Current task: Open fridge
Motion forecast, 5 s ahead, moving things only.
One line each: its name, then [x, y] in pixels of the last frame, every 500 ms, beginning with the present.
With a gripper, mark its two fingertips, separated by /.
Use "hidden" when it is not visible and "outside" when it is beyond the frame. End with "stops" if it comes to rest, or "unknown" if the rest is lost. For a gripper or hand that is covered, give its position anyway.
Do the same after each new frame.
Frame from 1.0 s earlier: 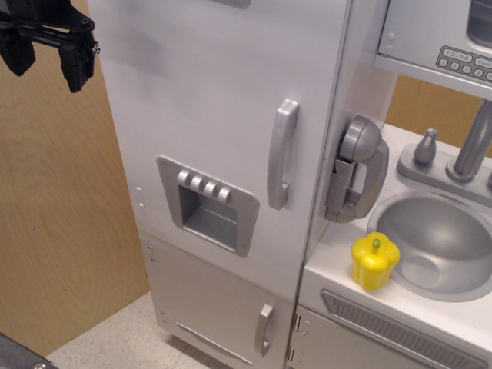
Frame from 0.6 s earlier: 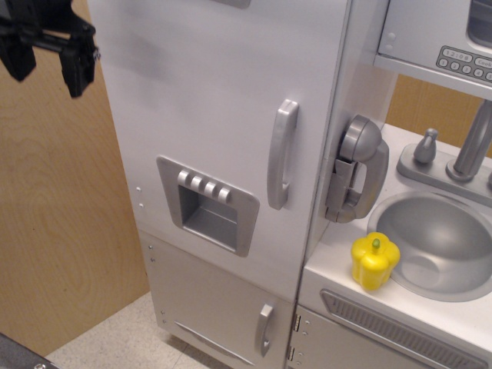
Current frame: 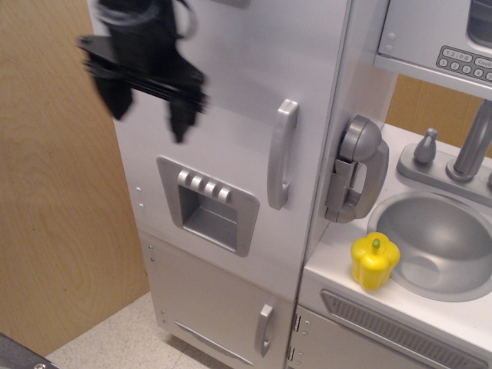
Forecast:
silver fridge door: [221, 126] [221, 126] [221, 126] [220, 126] [219, 128] [200, 138] [192, 141] [191, 141] [191, 141] [178, 146] [156, 154]
black robot gripper: [118, 119]/[179, 142] [203, 136]/[265, 159] [256, 144]/[317, 165] [263, 144]/[305, 160] [262, 155]/[284, 163] [202, 185]/[228, 200] [157, 186]/[214, 222] [235, 227]/[296, 268] [311, 220]/[374, 260] [274, 208]/[330, 248] [211, 211]/[262, 254]

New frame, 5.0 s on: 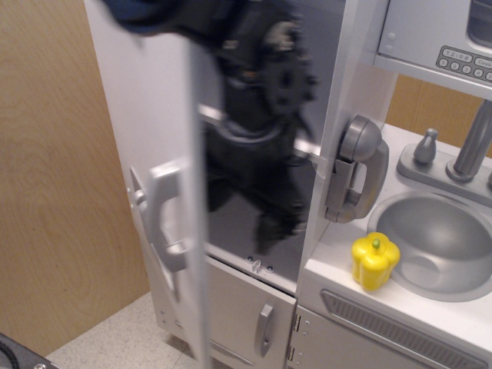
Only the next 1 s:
silver fridge door: [156, 154] [77, 167] [48, 163]
black robot gripper: [211, 211]/[262, 254] [98, 199]/[144, 238] [59, 148]/[107, 176]

